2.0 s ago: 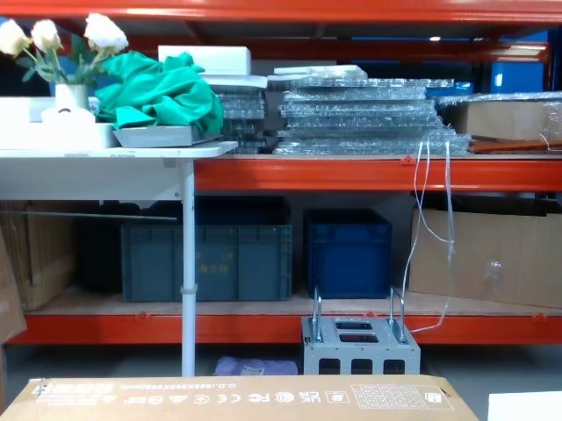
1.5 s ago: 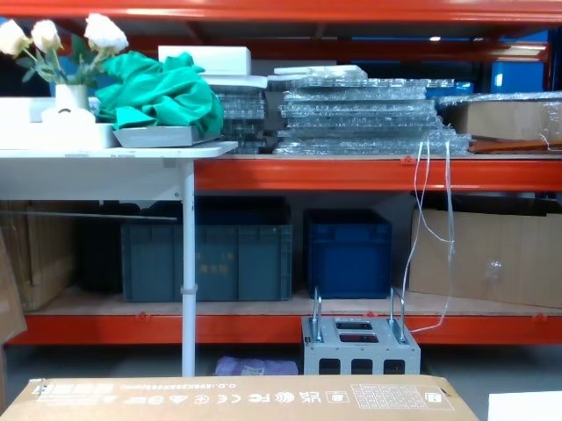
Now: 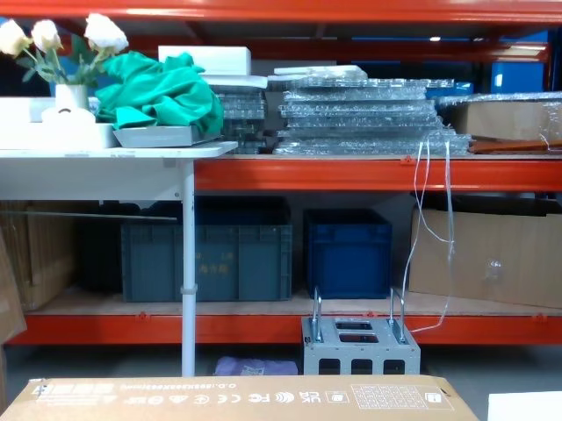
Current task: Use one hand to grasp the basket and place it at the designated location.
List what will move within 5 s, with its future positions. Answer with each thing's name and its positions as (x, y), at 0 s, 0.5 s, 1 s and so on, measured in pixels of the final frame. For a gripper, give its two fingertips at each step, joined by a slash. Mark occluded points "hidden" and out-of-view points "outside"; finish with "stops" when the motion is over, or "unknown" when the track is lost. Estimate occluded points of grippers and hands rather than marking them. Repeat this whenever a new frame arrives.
clear plastic basket with red bar handle: hidden hidden hidden hidden (536, 198) (523, 200) (508, 202) (493, 204) (476, 206) (460, 208) (448, 211)
black two-finger gripper: outside outside outside outside outside outside outside outside (543, 128)/(549, 128) (519, 124)/(525, 125) (501, 122)/(507, 123)

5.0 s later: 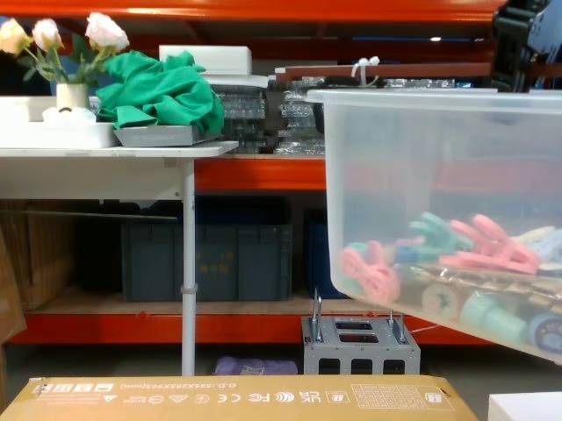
clear plastic basket with red bar handle: (448, 211) (433, 216) (414, 219) (393, 232) (377, 246) (363, 255) (354, 267) (348, 278) (347, 295) (345, 312) (347, 331)
black two-finger gripper: (501, 122)/(507, 123) (479, 121)/(485, 121) (456, 118)/(462, 119) (432, 120)/(438, 121) (421, 129)/(428, 130) (418, 148)/(424, 149) (403, 187)/(408, 189) (392, 221)/(398, 223) (392, 258)/(398, 260) (392, 295)/(398, 296) (392, 337)/(398, 338)

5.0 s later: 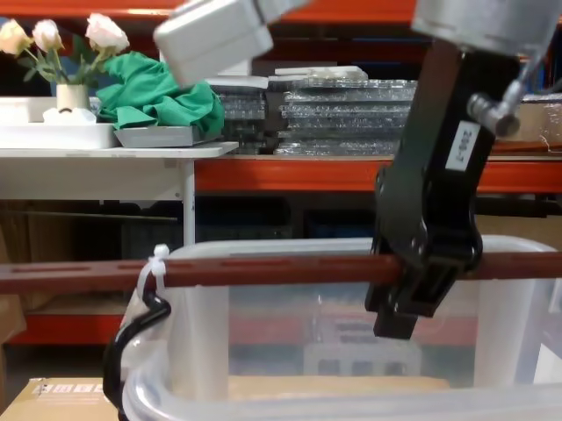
clear plastic basket with red bar handle: (347, 331) (353, 345) (360, 358) (363, 367) (365, 374) (369, 380) (379, 392) (382, 400) stops
black two-finger gripper: (392, 337)/(398, 338) (395, 368)/(401, 369) (397, 405)/(403, 405) (397, 416)/(404, 416) (398, 419)/(405, 419) (402, 419)/(409, 419) (413, 419)/(420, 419) (422, 419)/(429, 419) (427, 419)/(439, 419) (426, 419)/(451, 419) (422, 419)/(464, 419)

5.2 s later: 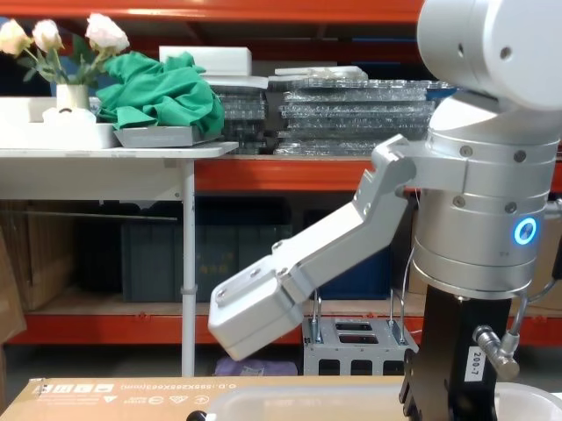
black two-finger gripper: (420, 419)/(469, 419) (422, 419)/(475, 419) (428, 393)/(485, 419) (435, 364)/(495, 419) (437, 314)/(499, 388) (433, 246)/(494, 319) (429, 233)/(488, 306) (422, 297)/(478, 386) (422, 362)/(476, 419) (425, 403)/(480, 419) (427, 419)/(482, 419)

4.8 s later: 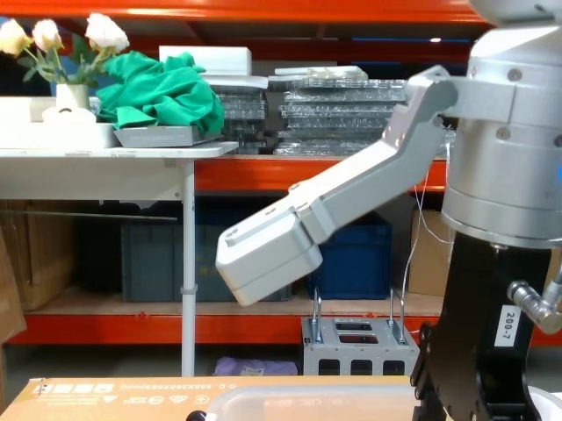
clear plastic basket with red bar handle: (382, 403) (382, 403) (382, 403) (382, 403) (388, 407) (389, 403) (375, 375) (365, 355) (382, 328) (411, 314) (441, 305)
black two-finger gripper: (427, 419)/(483, 419) (428, 419)/(479, 419) (427, 419)/(473, 419) (442, 419)/(461, 419) (453, 419)/(461, 419) (462, 419)/(470, 419) (455, 419)/(463, 419) (440, 388)/(447, 389) (455, 326)/(462, 327) (495, 290)/(501, 292) (538, 262)/(544, 264)

